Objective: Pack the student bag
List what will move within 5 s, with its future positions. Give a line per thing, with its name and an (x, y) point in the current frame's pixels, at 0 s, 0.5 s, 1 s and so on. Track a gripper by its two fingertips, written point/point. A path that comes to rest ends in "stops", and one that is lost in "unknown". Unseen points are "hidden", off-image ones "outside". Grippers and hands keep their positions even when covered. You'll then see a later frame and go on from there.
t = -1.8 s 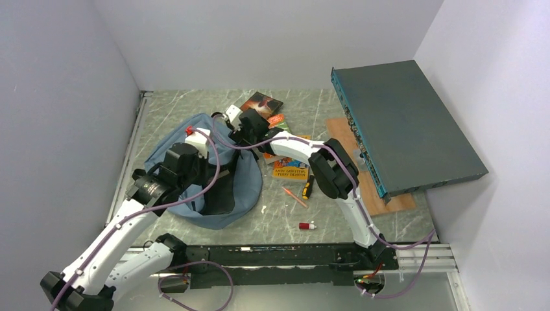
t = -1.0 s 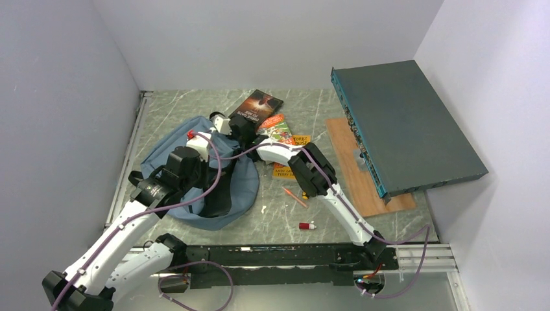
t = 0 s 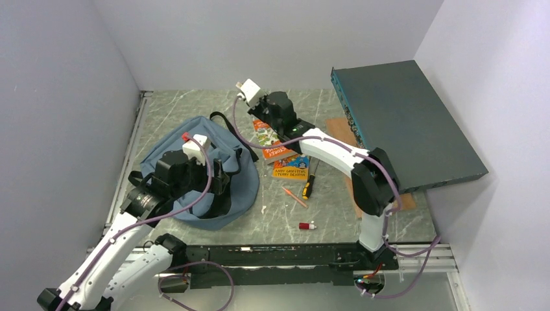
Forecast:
dark brown book: (270, 109) (250, 120) (233, 131) (229, 135) (228, 126) (217, 95) (207, 70) (203, 74) (217, 86) (246, 115) (277, 154)
robot's left gripper: (205, 171)/(228, 177) (209, 152)/(229, 148) (221, 147)/(224, 124) (223, 142)/(222, 119) (223, 133)/(223, 132) (212, 114)/(212, 114) (203, 98)/(203, 98) (203, 101)/(203, 101) (207, 116)/(210, 117) (206, 161)/(226, 160) (215, 175)/(235, 181)
robot's right gripper: (256, 101)/(257, 101) (254, 132)/(254, 131) (250, 136)/(251, 135) (240, 146)/(241, 145) (239, 149)/(243, 137) (227, 163)/(245, 140) (228, 119)/(241, 113) (232, 103)/(232, 100) (219, 103)/(219, 103) (261, 122)/(263, 122) (288, 160)/(289, 159)

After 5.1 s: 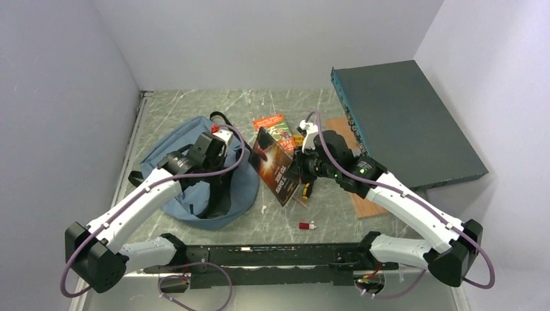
dark brown book: (274, 167) (256, 191) (239, 186) (226, 177) (216, 170) (213, 168) (212, 168) (212, 168) (212, 168) (212, 168) hidden
robot's left gripper: (216, 175)/(217, 176) (214, 160)/(214, 160) (218, 162)/(218, 162) (216, 163)/(216, 163) stops
robot's right gripper: (286, 174)/(287, 174) (267, 190)/(268, 191) (247, 181)/(248, 182) (226, 171)/(227, 172) (221, 167)/(234, 170) (229, 174)/(230, 174) (224, 163)/(232, 164) (247, 167)/(263, 156) (265, 170)/(272, 149) (257, 152)/(271, 132) (260, 135)/(283, 128)

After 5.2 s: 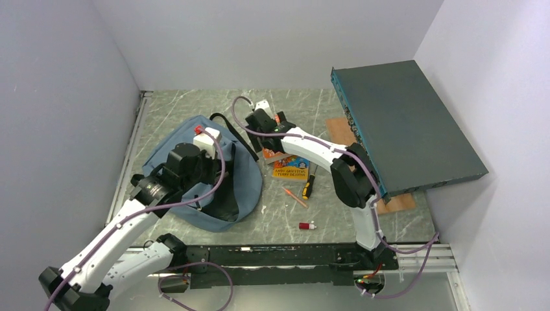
orange and green book: (275, 138) (275, 138) (275, 138) (275, 133) (275, 132) (277, 132) (271, 134) (266, 141) (264, 149) (262, 151) (254, 139)
robot's left gripper: (218, 165)/(218, 165) (225, 200)/(225, 200) (216, 198)/(216, 198) (213, 200)/(213, 200) (213, 200)/(214, 200) (208, 204)/(229, 199) (210, 170)/(227, 158) (245, 156)/(255, 137) (259, 160)/(272, 141) (263, 158)/(267, 153) (248, 142)/(251, 139)
robot's right gripper: (263, 144)/(284, 135) (267, 168)/(276, 146) (267, 166)/(270, 144) (270, 157)/(271, 143) (270, 149)/(270, 145) (273, 149)/(275, 145) (274, 151)/(277, 147) (275, 159)/(278, 155) (274, 163)/(278, 159) (271, 168)/(274, 163) (255, 172)/(274, 150)

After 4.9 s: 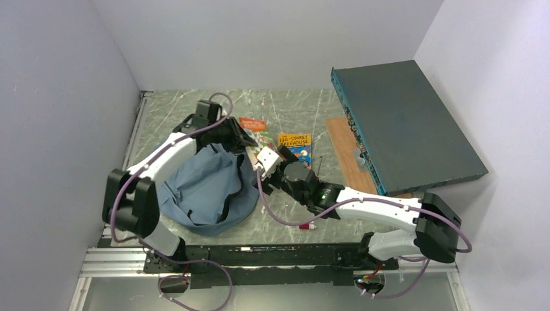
orange and green book: (259, 143) (218, 114) (222, 104) (229, 113) (229, 117) (264, 116) (276, 128) (267, 152) (250, 174) (230, 175) (219, 170)
robot's left gripper: (253, 147)/(256, 144) (213, 122)/(216, 122) (217, 116)/(217, 118) (227, 127)/(226, 129) (229, 126)/(231, 135) (221, 180)/(241, 180) (218, 191)/(232, 195) (210, 158)/(210, 158) (214, 148)/(214, 148) (216, 153)/(216, 153) (212, 153)/(212, 153)
robot's right gripper: (258, 174)/(275, 152) (233, 162)/(254, 144) (238, 148)/(252, 136) (243, 135)/(245, 128) (239, 136)/(240, 133) (269, 132)/(275, 131) (280, 140)/(285, 139) (272, 162)/(277, 162) (259, 186)/(262, 187) (234, 176)/(237, 178) (216, 165)/(223, 166)

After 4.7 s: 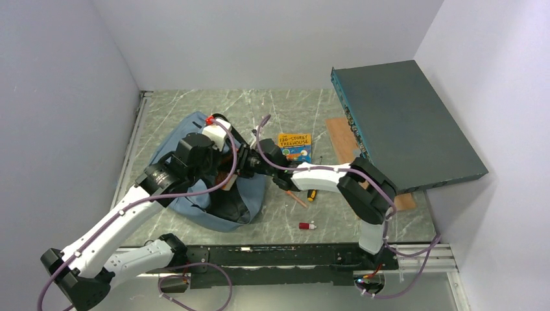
blue backpack: (208, 172) (208, 172) (209, 173) (209, 173) (209, 173) (210, 173) (211, 180) (212, 187) stops
yellow and blue book: (294, 156) (294, 156) (294, 156) (294, 156) (294, 156) (294, 156) (294, 156) (294, 156) (294, 156) (293, 155) (281, 147)
robot's left gripper: (216, 155)/(216, 155) (212, 153)/(212, 153) (215, 154)/(215, 154) (216, 154)/(216, 154) (216, 153)/(216, 153) (215, 154)/(215, 154) (227, 181)/(227, 181) (234, 211)/(241, 215) (246, 155)/(267, 163) (255, 155)/(275, 152) (237, 150)/(257, 147)
robot's right gripper: (221, 167)/(224, 169) (216, 167)/(233, 167) (228, 173)/(239, 171) (229, 174)/(231, 173) (222, 163)/(227, 161) (248, 169)/(259, 161) (283, 156)/(303, 151) (287, 153)/(308, 150) (292, 156)/(308, 154) (291, 163)/(311, 161) (276, 151)/(295, 150)

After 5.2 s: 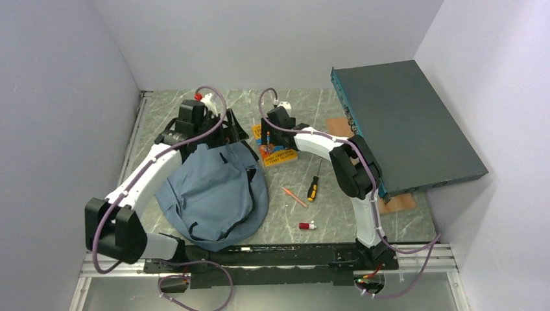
robot's left gripper: (229, 141)/(248, 137) (243, 133)/(260, 125) (247, 147)/(264, 139) (259, 144)/(273, 135) (262, 138)/(272, 128) (269, 122)/(278, 116) (269, 122)/(280, 117) (256, 135)/(271, 132) (258, 137)/(271, 135) (269, 140)/(276, 137) (270, 139)/(273, 138)
robot's right gripper: (264, 140)/(283, 140) (276, 151)/(294, 149) (278, 151)/(295, 149) (280, 150)/(295, 149) (278, 151)/(294, 149) (271, 156)/(283, 154) stops

